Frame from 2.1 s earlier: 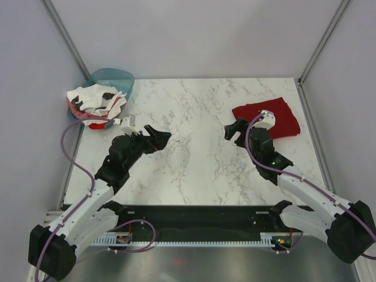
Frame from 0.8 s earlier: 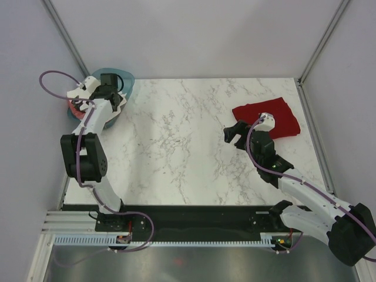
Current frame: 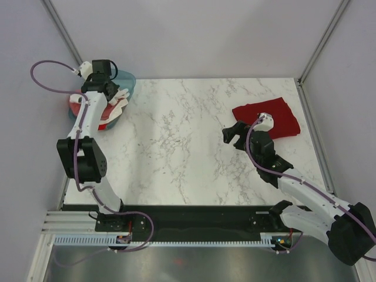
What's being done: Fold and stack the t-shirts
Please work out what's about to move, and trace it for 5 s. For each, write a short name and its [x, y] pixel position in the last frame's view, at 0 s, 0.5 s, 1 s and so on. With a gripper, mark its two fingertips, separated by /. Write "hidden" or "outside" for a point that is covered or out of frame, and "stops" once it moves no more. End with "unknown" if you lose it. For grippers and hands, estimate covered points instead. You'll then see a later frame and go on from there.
white t-shirt: [106, 96] [139, 122] [162, 156] [162, 156] [166, 156] [186, 152] [186, 154] [190, 152] [195, 148] [190, 150] [190, 148]
robot's left gripper: [112, 92]/[112, 92] [119, 62]/[119, 62] [154, 141]/[168, 130] [164, 132]/[177, 125] [172, 133]/[183, 129] [196, 140]/[208, 141] [194, 150]/[205, 152] [189, 147]/[189, 147] [166, 132]/[166, 132] stops
robot's right gripper: [223, 130]/[240, 134] [224, 130]/[240, 135] [211, 137]/[226, 138] [195, 147]/[206, 146] [203, 145]/[203, 145] [218, 137]/[218, 137] [220, 140]/[220, 140] [223, 139]/[223, 139] [229, 133]/[239, 137] [209, 140]/[217, 141] [215, 139]/[215, 139]

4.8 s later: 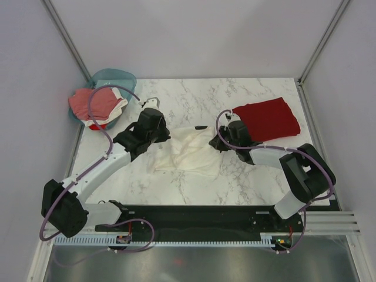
white t-shirt: [190, 150] [190, 143] [189, 144] [188, 154] [191, 146] stops
folded dark red t-shirt: [269, 119] [269, 119] [269, 119] [269, 119] [269, 119] [269, 119] [271, 119] [281, 119] [284, 119] stops
robot's left gripper: [168, 132]/[168, 132] [150, 132]/[150, 132] [128, 108]/[128, 108] [96, 122]/[96, 122] [125, 116]/[140, 107] [138, 142]/[150, 133] [145, 141]/[157, 134] [146, 138]/[158, 131] [148, 137]/[160, 131] [149, 141]/[163, 135] [150, 143]/[164, 137]
robot's right gripper: [210, 143]/[210, 143] [242, 129]/[242, 129] [265, 115]/[265, 115] [280, 111]/[280, 111] [231, 110]/[249, 114] [234, 119]/[239, 121] [239, 125]/[243, 126] [250, 122]/[258, 126] [214, 132]/[228, 134] [213, 137]/[228, 138] [224, 135]/[239, 139]

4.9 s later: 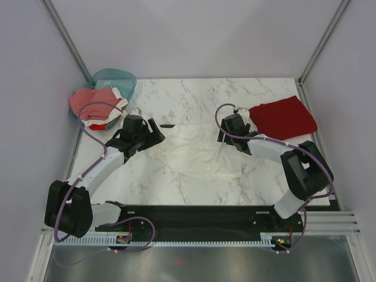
white t-shirt: [194, 147] [194, 147] [194, 147] [194, 147] [194, 147] [194, 147] [194, 146] [194, 147] [195, 146] [197, 146] [198, 154]
robot's left gripper: [150, 143]/[164, 137] [150, 143]/[164, 137] [151, 142]/[165, 137] [183, 139]/[199, 144] [208, 132]/[221, 142] [203, 132]/[209, 136] [170, 121]/[173, 121] [162, 126]/[163, 126] [157, 117]/[157, 117] [137, 110]/[137, 110] [115, 121]/[115, 121]
robot's right gripper: [221, 137]/[235, 139] [235, 132]/[248, 139] [240, 132]/[240, 132] [240, 119]/[240, 119] [238, 122]/[238, 122] [245, 117]/[245, 117] [250, 122]/[250, 122] [253, 123]/[253, 123] [255, 123]/[255, 123] [273, 99]/[273, 99] [292, 104]/[292, 104]

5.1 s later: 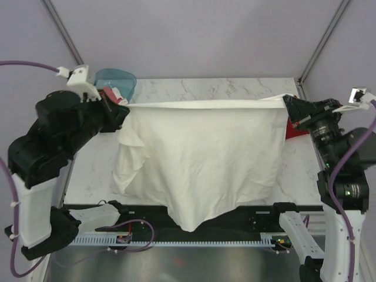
white t-shirt: [198, 156] [190, 138] [188, 129] [188, 127] [188, 127] [188, 127] [192, 128] [197, 130] stops
robot's left gripper: [128, 108]/[128, 108] [153, 86]/[153, 86] [145, 76]/[164, 73] [136, 110]/[155, 104] [138, 151]/[156, 143] [138, 146]/[155, 137] [136, 147]/[153, 138] [134, 152]/[151, 143] [133, 155]/[150, 147] stops
robot's right gripper: [287, 95]/[287, 95] [252, 107]/[252, 107] [238, 85]/[246, 92] [237, 119]/[245, 123] [240, 152]/[249, 155] [238, 152]/[246, 155] [246, 150]/[246, 150] [259, 149]/[259, 149] [256, 147]/[263, 151] [253, 146]/[268, 156] [254, 152]/[265, 160]

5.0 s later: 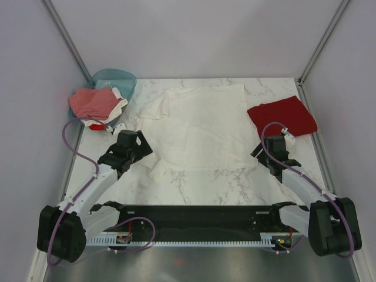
robot's left gripper: [132, 157]/[148, 147] [132, 157]/[148, 147] [130, 159]/[147, 148] [131, 164]/[142, 156] [133, 153]/[133, 153] [139, 135]/[151, 127] [135, 143]/[147, 134] [134, 166]/[142, 159] [141, 165]/[146, 161] [145, 160]/[145, 160] [135, 167]/[135, 167]
robot's right gripper: [254, 152]/[265, 160] [252, 157]/[258, 162] [255, 159]/[255, 159] stops

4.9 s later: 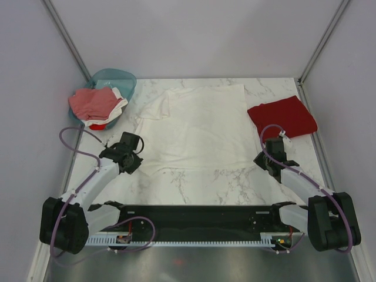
white t-shirt: [196, 130] [194, 131] [193, 132] [193, 132] [193, 132] [193, 132] [193, 132] [194, 131] [194, 129] [194, 126] [194, 122]
robot's left gripper: [136, 166]/[136, 166] [126, 166]/[129, 163] [128, 172]/[132, 168] [129, 182]/[137, 172] [132, 183]/[140, 175] [135, 181]/[139, 177] [138, 177]/[138, 177] [139, 160]/[139, 160] [142, 139]/[142, 139] [148, 121]/[148, 121] [148, 111]/[148, 111]
robot's right gripper: [256, 160]/[256, 160] [256, 160]/[256, 160] [256, 160]/[256, 160] [256, 160]/[256, 160] [256, 160]/[256, 160] [256, 160]/[256, 160] [256, 160]/[256, 160] [256, 159]/[256, 159] [257, 155]/[257, 155] [254, 144]/[254, 144] [250, 130]/[250, 130]

